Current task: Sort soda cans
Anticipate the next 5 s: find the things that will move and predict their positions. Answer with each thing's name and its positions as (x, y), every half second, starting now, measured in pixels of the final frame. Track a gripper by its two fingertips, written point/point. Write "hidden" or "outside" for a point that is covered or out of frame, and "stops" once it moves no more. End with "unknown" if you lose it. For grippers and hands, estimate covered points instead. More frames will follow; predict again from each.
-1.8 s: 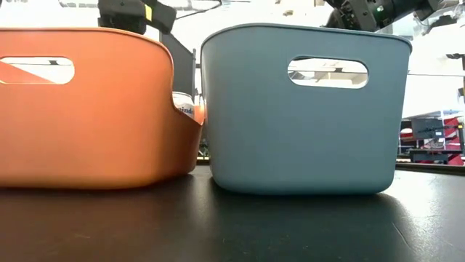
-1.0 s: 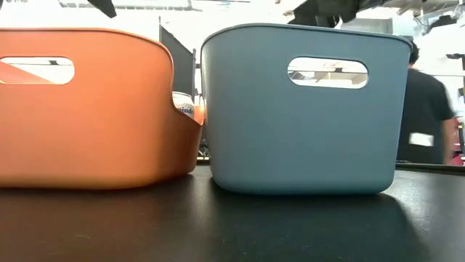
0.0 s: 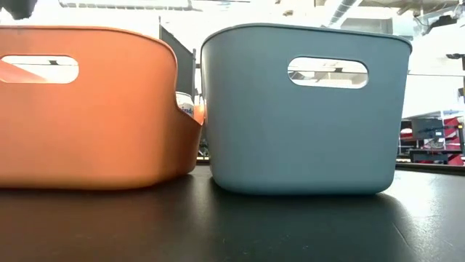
blue and white Spindrift can: hidden hidden hidden hidden hidden hidden (1, 86) (0, 84) hidden (58, 3) (106, 20)
left gripper: (17, 20)/(29, 17) outside outside outside outside outside outside (0, 86)/(16, 89) outside outside outside

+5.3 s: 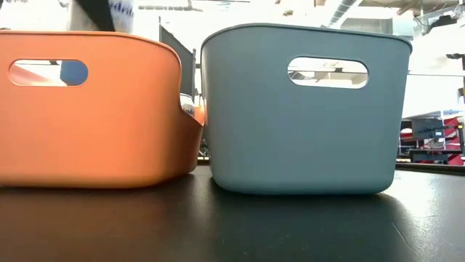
orange plastic basket: (95, 110) (86, 114) (76, 118) (71, 120) stops
blue and white Spindrift can: (98, 48) (95, 84) (93, 121) (94, 125) (91, 126) stops
white Spindrift can: (174, 131) (167, 130) (161, 130) stops
left gripper: (100, 38)/(116, 42) (96, 74)/(112, 78) (91, 109)/(107, 114) (90, 109)/(108, 115) (88, 107)/(105, 112) (88, 95)/(106, 101) (106, 76)/(118, 71) (83, 56)/(91, 44) (0, 33)/(7, 29) outside outside

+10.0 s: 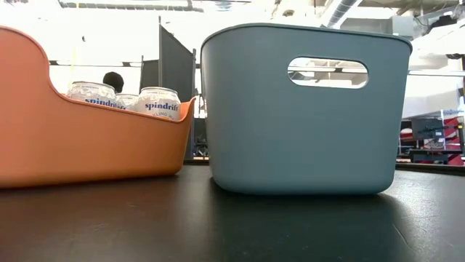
blue and white Spindrift can: hidden hidden hidden hidden hidden hidden hidden (55, 5) (149, 21) (125, 64) (117, 106)
right gripper: outside outside outside outside outside outside outside outside outside (110, 57)/(136, 58) (108, 90)/(132, 93)

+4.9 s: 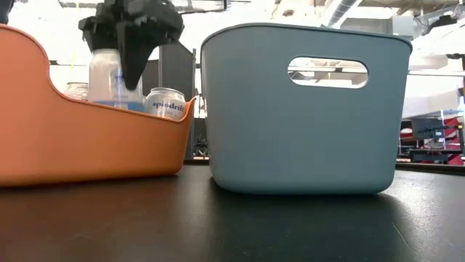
blue and white Spindrift can: (116, 103) (118, 117) (121, 125) stops
left gripper: outside outside outside outside outside outside outside (134, 14)/(159, 12) (114, 69)/(145, 69) (101, 113)/(136, 114) (97, 123)/(132, 125)
right gripper: (108, 87)/(132, 90) (109, 98)/(135, 103) (112, 100)/(140, 104) (114, 89)/(140, 91) (124, 60)/(153, 53) (148, 20)/(178, 0) outside outside outside (303, 25)/(319, 27) (304, 38)/(321, 41)

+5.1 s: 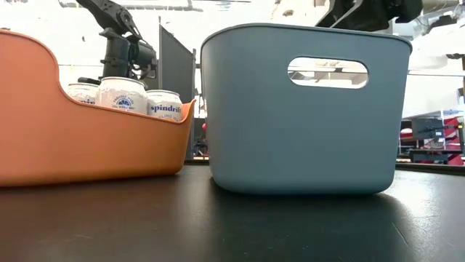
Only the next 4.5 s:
red soda can: hidden hidden hidden hidden hidden hidden hidden (159, 63) hidden (283, 56)
left gripper: (96, 125)/(131, 127) (98, 132)/(131, 134) (100, 135)/(129, 137) (101, 135)/(129, 137) (102, 135)/(128, 137) (103, 128)/(129, 129) (106, 111)/(131, 109) (146, 60)/(164, 51) (215, 55)/(234, 47) (252, 52)/(271, 42)
right gripper: (304, 41)/(321, 44) (302, 39)/(319, 42) (301, 36)/(318, 39) (301, 36)/(318, 39) (302, 38)/(319, 41) (302, 37)/(318, 40) (300, 32)/(315, 34) (304, 17)/(318, 15) outside outside

